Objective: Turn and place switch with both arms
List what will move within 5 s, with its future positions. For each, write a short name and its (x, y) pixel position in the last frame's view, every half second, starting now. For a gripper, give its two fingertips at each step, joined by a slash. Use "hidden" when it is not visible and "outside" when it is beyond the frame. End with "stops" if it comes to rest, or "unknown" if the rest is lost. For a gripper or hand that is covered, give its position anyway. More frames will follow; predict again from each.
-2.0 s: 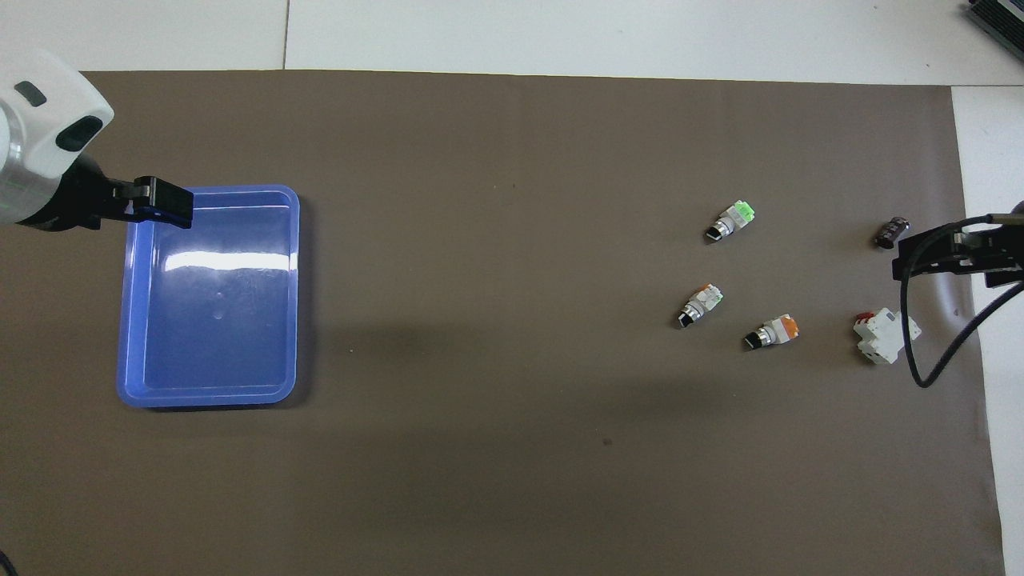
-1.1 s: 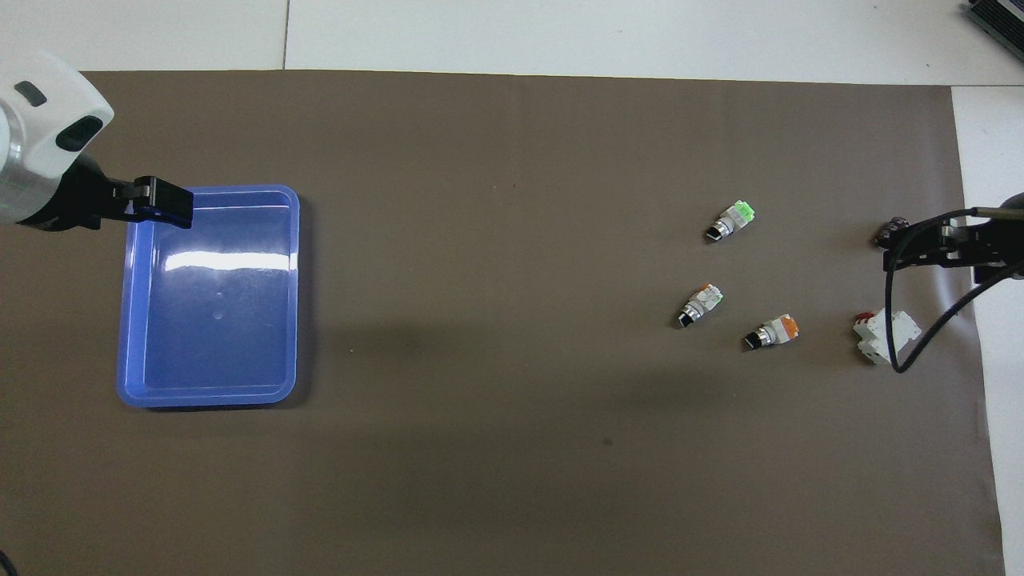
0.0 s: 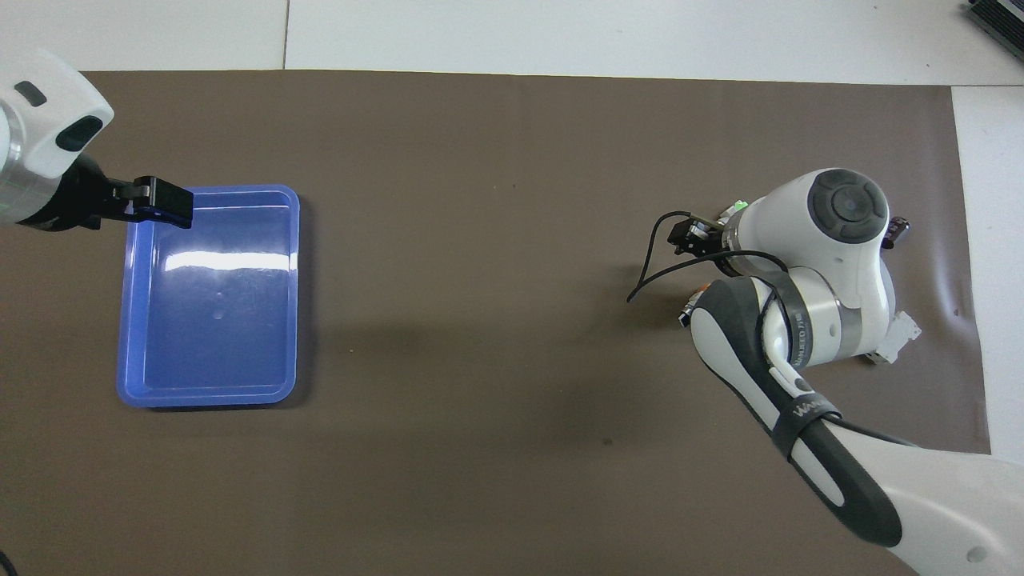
white switch with black knob: (699, 304) (699, 304) (699, 304) (699, 304) (699, 304) (699, 304) (704, 312) (678, 283) (590, 249) (495, 240) (427, 252)
robot's right gripper: (730, 276)/(678, 249) (731, 299)/(686, 264) (737, 317)/(695, 279) (728, 324)/(689, 282) (728, 325)/(692, 285) (724, 327)/(691, 290) (712, 317)/(699, 302) (673, 289)/(664, 270) (582, 259)/(578, 235) (481, 258)/(480, 230) (423, 267)/(421, 237)

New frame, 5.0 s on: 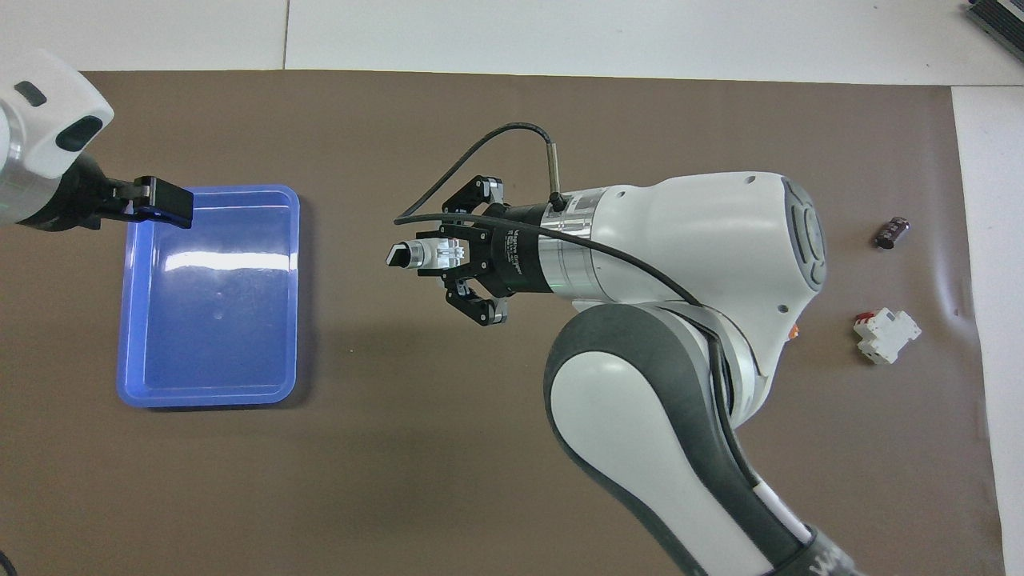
robot's left gripper: (182, 217)/(96, 219) (192, 203)/(107, 205) (238, 193)/(175, 206) (309, 198)/(268, 212) (366, 242)/(339, 241) (395, 237)/(371, 232) (406, 232)/(383, 227) (402, 237)/(392, 234) (398, 243)/(389, 241) stops

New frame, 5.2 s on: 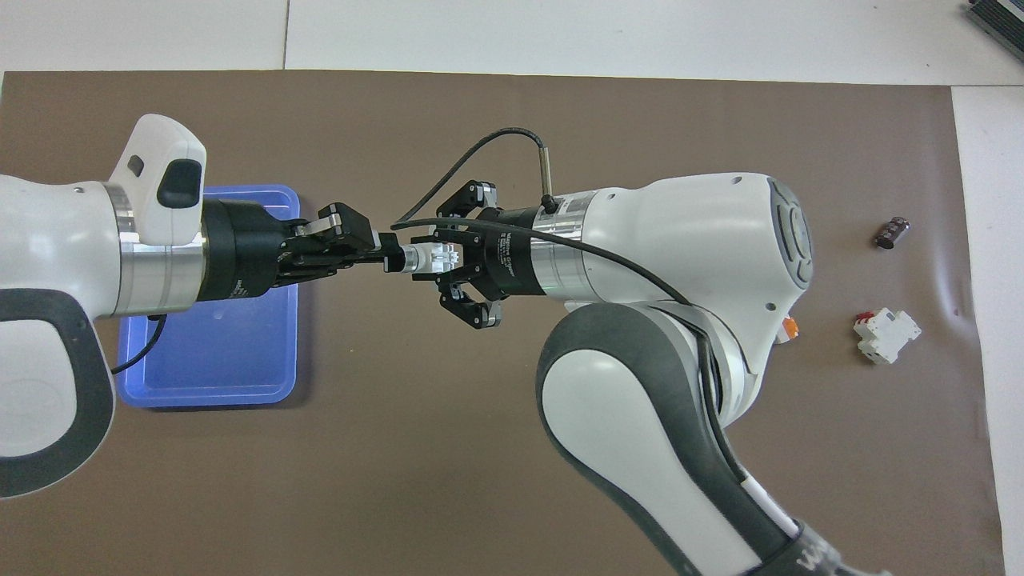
white switch with black knob: (421, 258) (423, 255) (425, 254) (426, 253) (426, 253) (426, 253) (425, 257) (400, 263) (309, 276) (168, 303) (146, 323)
robot's left gripper: (392, 243)/(385, 247) (389, 241)/(384, 250) (389, 242)/(387, 252) (390, 242)/(388, 253) (390, 242)/(388, 253) (389, 242)/(387, 253) (389, 247)/(387, 257) (381, 251)/(379, 261) (276, 257)/(274, 266) (122, 288)/(117, 294) (113, 305)/(107, 310)
robot's right gripper: (417, 273)/(416, 243) (418, 271)/(417, 241) (421, 268)/(420, 238) (421, 268)/(420, 238) (421, 268)/(420, 238) (421, 268)/(420, 238) (423, 271)/(421, 224) (430, 286)/(426, 199) (473, 277)/(457, 190) (622, 215)/(580, 149) (826, 214)/(753, 190)

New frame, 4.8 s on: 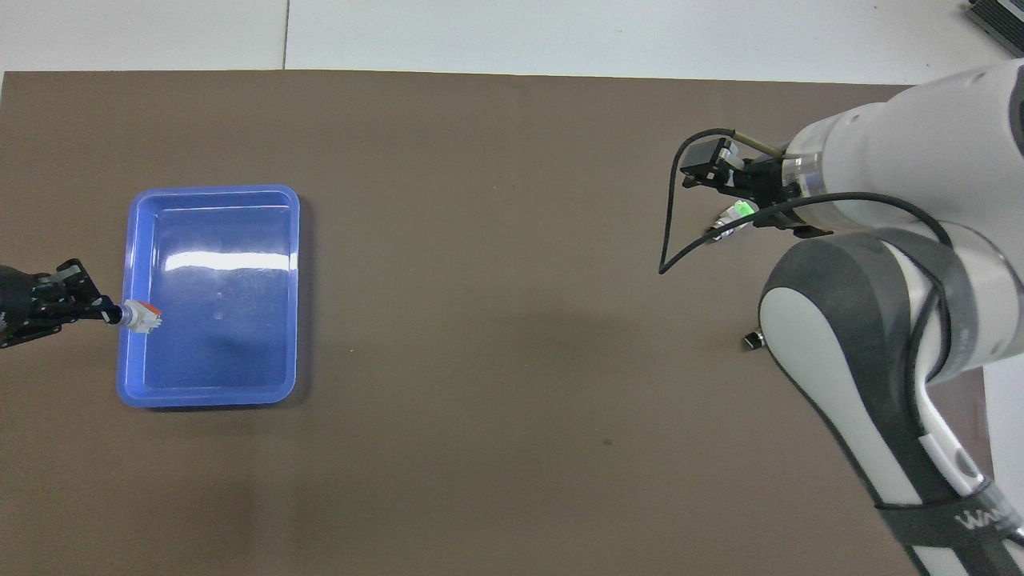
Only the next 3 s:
white switch with black knob: (138, 315) (158, 336) (192, 304) stops
robot's left gripper: (104, 303)/(97, 308) (132, 324)/(125, 328) (124, 265)/(83, 281) (168, 231)/(115, 239) (192, 260)/(129, 261) (169, 236)/(75, 242) (151, 225)/(58, 231)
robot's right gripper: (758, 214)/(693, 179) (896, 241)/(817, 221) (934, 279)/(846, 263) (949, 293)/(860, 276) (971, 286)/(882, 275) stops

